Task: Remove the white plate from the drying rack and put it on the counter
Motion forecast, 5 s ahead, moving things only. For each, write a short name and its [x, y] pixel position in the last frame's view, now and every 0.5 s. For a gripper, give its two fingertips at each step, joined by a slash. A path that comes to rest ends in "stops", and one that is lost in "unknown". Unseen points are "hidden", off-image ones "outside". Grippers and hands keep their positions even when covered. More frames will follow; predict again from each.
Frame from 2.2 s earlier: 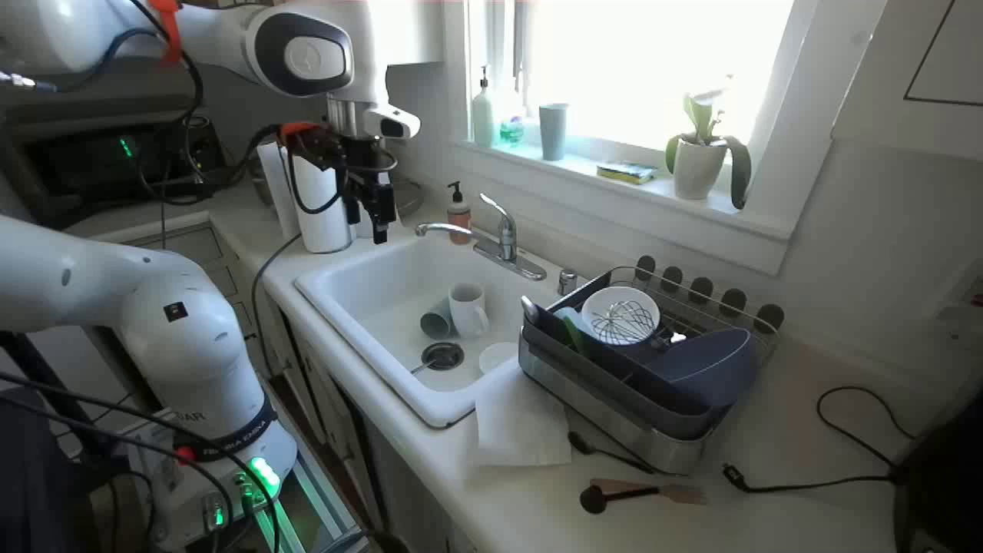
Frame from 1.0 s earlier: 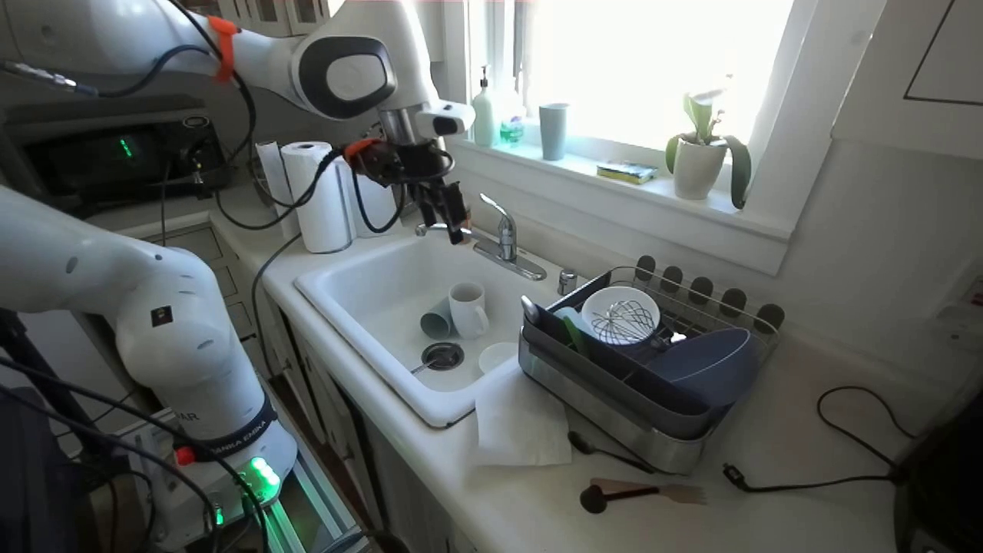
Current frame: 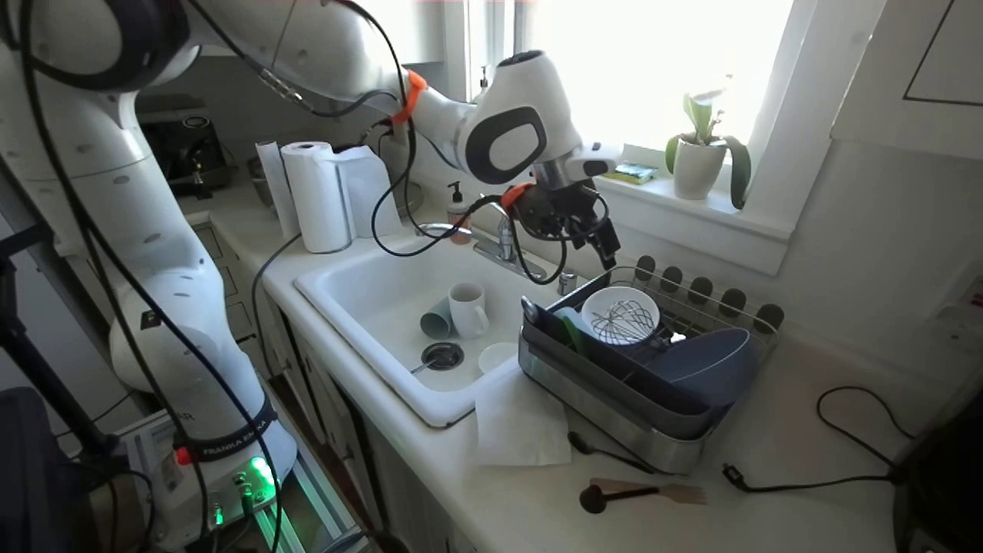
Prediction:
white plate: [620, 318] [620, 318] [620, 318] [620, 319] [613, 300] [602, 279] [565, 256] [532, 252] [518, 326] [545, 390] [567, 435]
gripper: [609, 267]/[582, 248] [625, 289]/[605, 267] [615, 297]/[605, 273] [614, 307]/[610, 294] [604, 295]/[603, 293] [592, 257]/[592, 256] [554, 224]/[553, 224] [518, 228]/[517, 228] [494, 297]/[492, 298] [524, 384]/[521, 384] [525, 387]/[522, 387]

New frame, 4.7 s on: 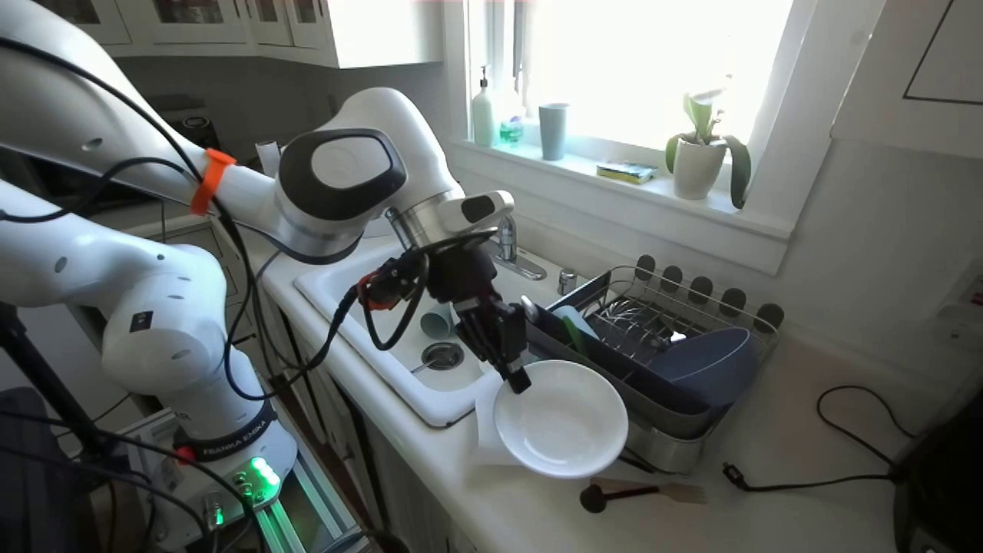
white plate: [561, 419] [573, 448] [588, 479] [621, 518] [642, 539] stops
gripper: [526, 388]/[523, 388] [530, 395]/[526, 395] [545, 449]/[542, 449] [573, 494]/[569, 494] [596, 514]/[592, 514] [604, 522]/[599, 522] [609, 513]/[604, 513] [607, 512]/[603, 511] [608, 516]/[595, 515] [618, 500]/[578, 497] [578, 455]/[534, 447]

